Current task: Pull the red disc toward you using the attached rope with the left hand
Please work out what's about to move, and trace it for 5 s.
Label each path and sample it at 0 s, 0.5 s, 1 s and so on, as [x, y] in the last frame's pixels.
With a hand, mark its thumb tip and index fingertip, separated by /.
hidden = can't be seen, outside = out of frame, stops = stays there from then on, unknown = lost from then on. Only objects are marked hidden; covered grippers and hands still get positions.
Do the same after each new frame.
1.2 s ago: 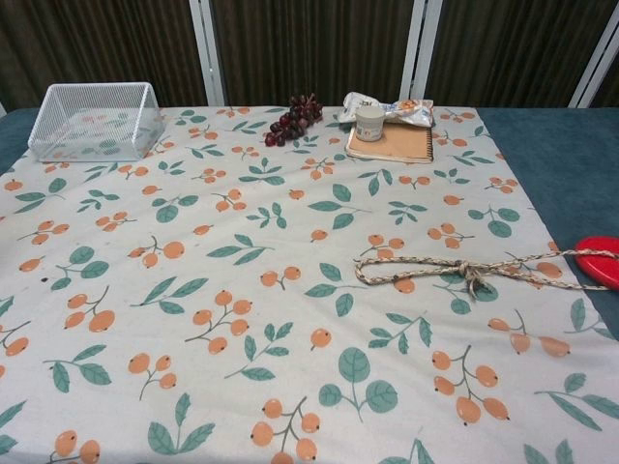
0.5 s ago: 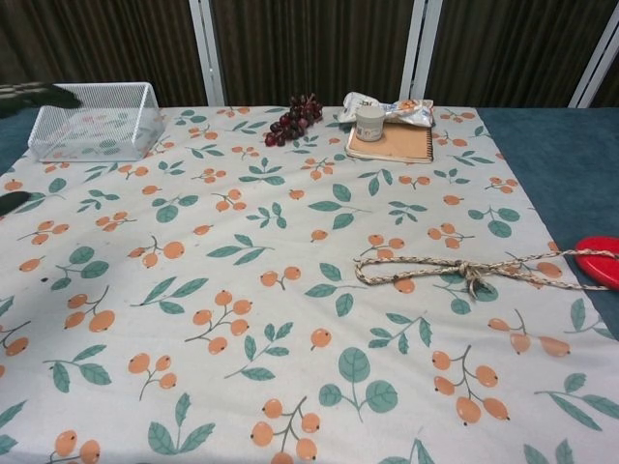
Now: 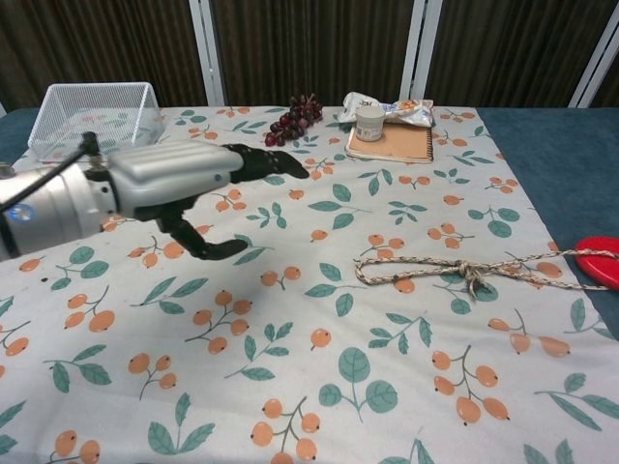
red disc: [613, 263] [613, 263] [613, 263] [613, 263] [607, 265] [589, 269] [570, 272] [473, 267] [271, 255] [44, 238] [31, 237]
knotted beige rope: [478, 271] [478, 271] [478, 271] [477, 271] [470, 274] [454, 280] [431, 275] [331, 244] [165, 215] [11, 206] [8, 208]
five-fingered robot hand: [248, 244]/[309, 176] [321, 279]/[380, 224] [333, 295]/[388, 253] [327, 296]/[367, 274] [317, 293]/[349, 280] [315, 288]/[331, 281] [305, 266]/[304, 268] [206, 205]/[199, 213] [118, 162]/[110, 172] outside outside

